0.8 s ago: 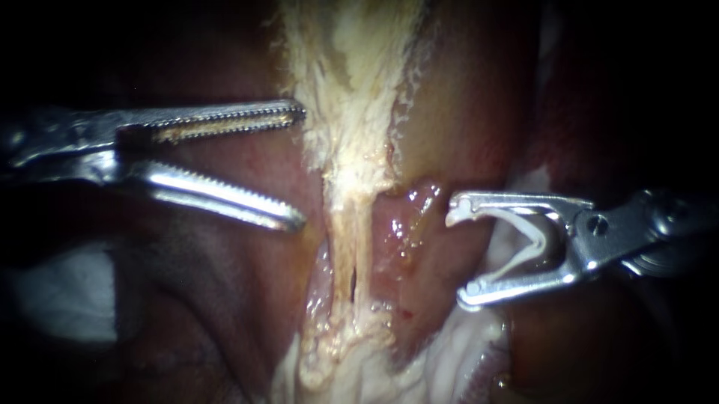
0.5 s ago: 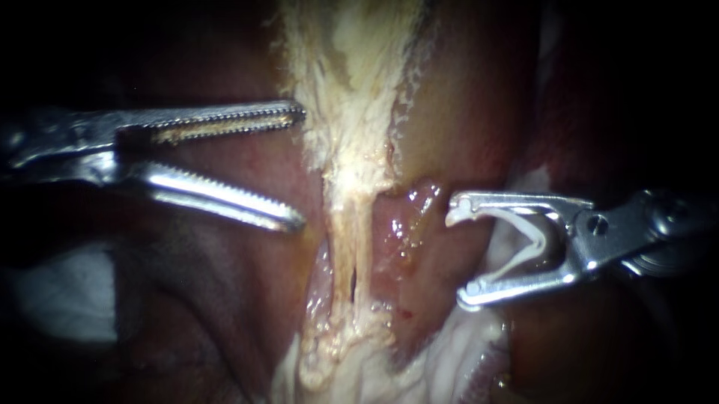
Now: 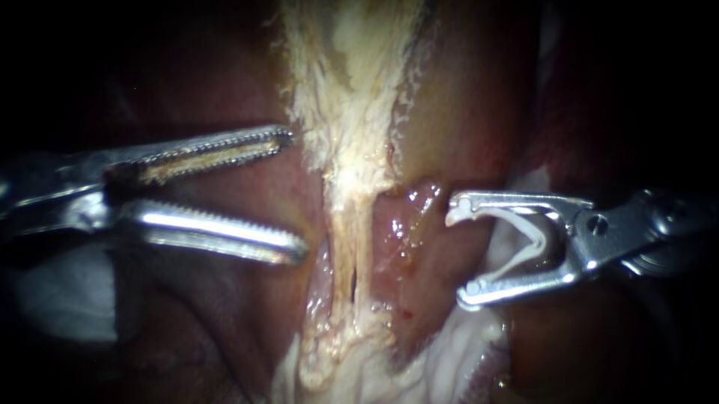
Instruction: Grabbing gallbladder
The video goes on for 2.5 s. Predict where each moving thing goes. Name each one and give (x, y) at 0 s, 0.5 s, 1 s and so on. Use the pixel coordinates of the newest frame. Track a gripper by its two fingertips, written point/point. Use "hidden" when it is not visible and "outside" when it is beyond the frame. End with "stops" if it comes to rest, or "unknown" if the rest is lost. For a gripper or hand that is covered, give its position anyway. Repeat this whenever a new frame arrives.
left gripper: (291, 137)/(306, 251) (320, 155)/(346, 228) (322, 141)/(352, 209) (328, 141)/(347, 186) (330, 153)/(329, 168) (324, 153)/(322, 168)

